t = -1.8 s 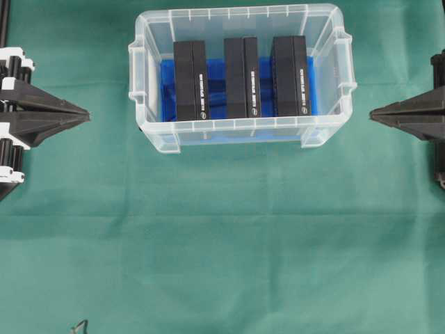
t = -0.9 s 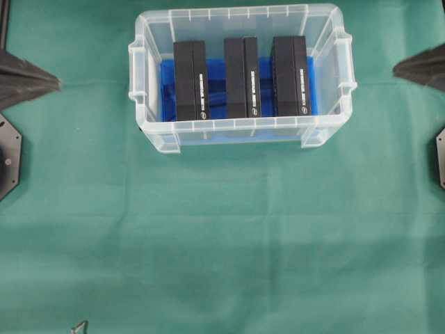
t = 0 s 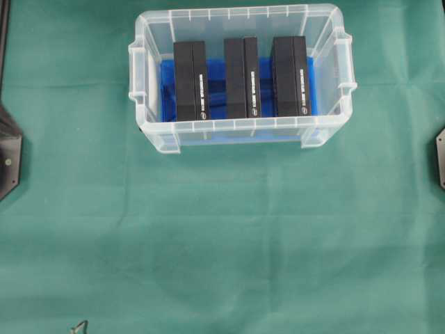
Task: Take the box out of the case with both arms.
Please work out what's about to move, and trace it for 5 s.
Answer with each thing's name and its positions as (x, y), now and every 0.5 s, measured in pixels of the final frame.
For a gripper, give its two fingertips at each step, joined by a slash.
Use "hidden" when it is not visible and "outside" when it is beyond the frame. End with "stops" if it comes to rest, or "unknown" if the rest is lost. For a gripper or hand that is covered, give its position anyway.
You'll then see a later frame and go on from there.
left gripper: (21, 130)/(22, 135) outside (0, 150)/(3, 150) (7, 131)/(10, 131) (16, 91)/(19, 91) (27, 84)/(30, 84) (30, 84)/(33, 84) (35, 81)/(38, 81) (34, 80)/(37, 80) (31, 75)/(45, 75) (28, 69)/(54, 69)

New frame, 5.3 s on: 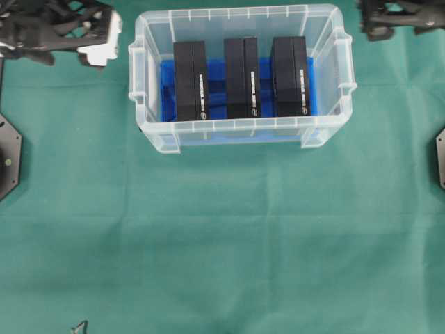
left gripper: (52, 64)/(84, 64) (101, 60)/(142, 60) (141, 54)/(189, 57) (160, 54)/(209, 56) (168, 55)/(215, 56) (168, 54)/(215, 56) (168, 54)/(215, 56) (168, 54)/(215, 56) (168, 54)/(215, 56) (167, 56)/(214, 58) (167, 67)/(211, 70)
right gripper: (416, 33)/(371, 38) (362, 29)/(315, 37) (335, 28)/(286, 37) (326, 30)/(277, 38) (326, 30)/(277, 38) (326, 30)/(277, 38) (326, 30)/(277, 38) (326, 30)/(277, 38) (326, 30)/(277, 39) (324, 34)/(275, 42) (319, 49)/(272, 57)

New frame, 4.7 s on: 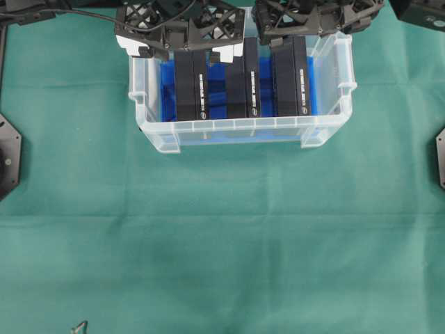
black rectangular box: (192, 88) (192, 88) (192, 88) (192, 88) (192, 88) (192, 88) (190, 88) (190, 88) (189, 86) (190, 80) (190, 65)
black rectangular box: (290, 83) (290, 83) (290, 83) (289, 83) (287, 83) (287, 83) (290, 83) (291, 83) (293, 80) (295, 71) (299, 51)
left gripper: (167, 61)/(212, 64) (167, 72)/(211, 75) (169, 80)/(210, 81) (170, 84)/(211, 84) (171, 85)/(211, 85) (173, 85)/(210, 85) (173, 85)/(207, 85) (173, 85)/(206, 85) (172, 81)/(205, 81) (171, 71)/(207, 70) (167, 49)/(208, 46)
right gripper: (321, 39)/(272, 47) (317, 57)/(271, 64) (313, 71)/(270, 77) (310, 78)/(268, 85) (307, 81)/(266, 87) (305, 83)/(267, 88) (306, 82)/(271, 88) (307, 82)/(273, 88) (310, 76)/(273, 81) (314, 59)/(274, 64) (320, 30)/(277, 36)

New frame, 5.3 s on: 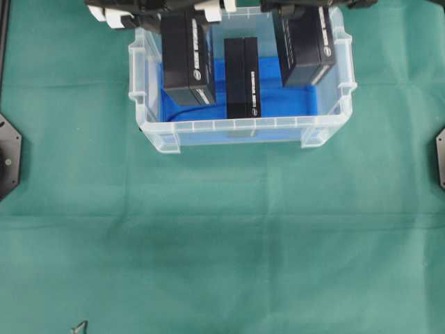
black rectangular box: (188, 54) (183, 45) (182, 46) (182, 46) (182, 47) (184, 72) (183, 140) (177, 204) (174, 212) stops
black rectangular box: (303, 37) (312, 15) (314, 17) (315, 18) (316, 19) (315, 46) (314, 115) (326, 179) (328, 193) stops
left gripper: (162, 33)/(207, 30) (153, 21)/(202, 17) (152, 21)/(202, 17) (152, 22)/(202, 17) (153, 23)/(202, 18) (154, 51)/(204, 49) (155, 128)/(205, 128) (151, 199)/(202, 199) (147, 208)/(199, 208) stops
right gripper: (325, 13)/(280, 18) (338, 0)/(286, 2) (339, 0)/(287, 2) (340, 0)/(287, 2) (341, 0)/(288, 3) (340, 27)/(288, 33) (340, 104)/(288, 113) (352, 175)/(299, 184) (355, 191)/(300, 199) stops

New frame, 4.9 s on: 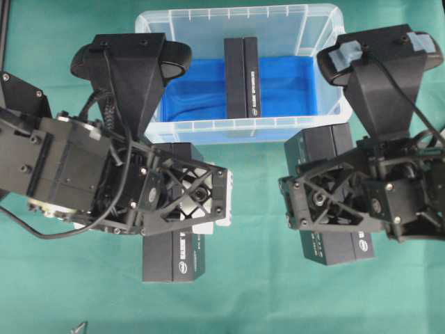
black rectangular box: (174, 212) (174, 215) (176, 222) (184, 232) (188, 240) (189, 242) stops
black rectangular box: (328, 193) (319, 205) (308, 215) (297, 221) (295, 223) stops
left gripper: (147, 208)/(199, 208) (151, 214)/(196, 214) (156, 223)/(197, 222) (165, 233)/(204, 232) (168, 239)/(206, 240) (168, 241)/(209, 244) (165, 241)/(212, 244) (163, 235)/(212, 239) (147, 211)/(203, 216) (119, 215)/(175, 221) (91, 220)/(147, 226)
right gripper: (355, 191)/(300, 199) (343, 203)/(294, 212) (329, 214)/(286, 222) (317, 220)/(277, 227) (314, 221)/(275, 228) (315, 221)/(274, 228) (318, 221)/(270, 229) (326, 217)/(276, 224) (350, 202)/(292, 209) (369, 198)/(313, 206) (388, 194)/(333, 202)

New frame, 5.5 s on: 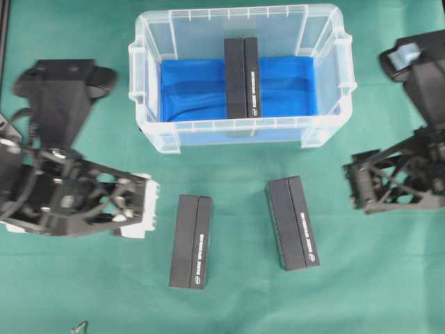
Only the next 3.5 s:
left gripper: (64, 224)/(120, 230) (8, 215)/(53, 221) (6, 212)/(50, 217) (4, 190)/(46, 194) (1, 145)/(42, 148) (0, 118)/(40, 120) stops
right gripper: (407, 190)/(353, 199) (443, 178)/(399, 184) (444, 177)/(399, 184) (442, 153)/(398, 159) (443, 97)/(400, 103) (440, 70)/(397, 75) (438, 72)/(394, 77) (438, 72)/(394, 77)

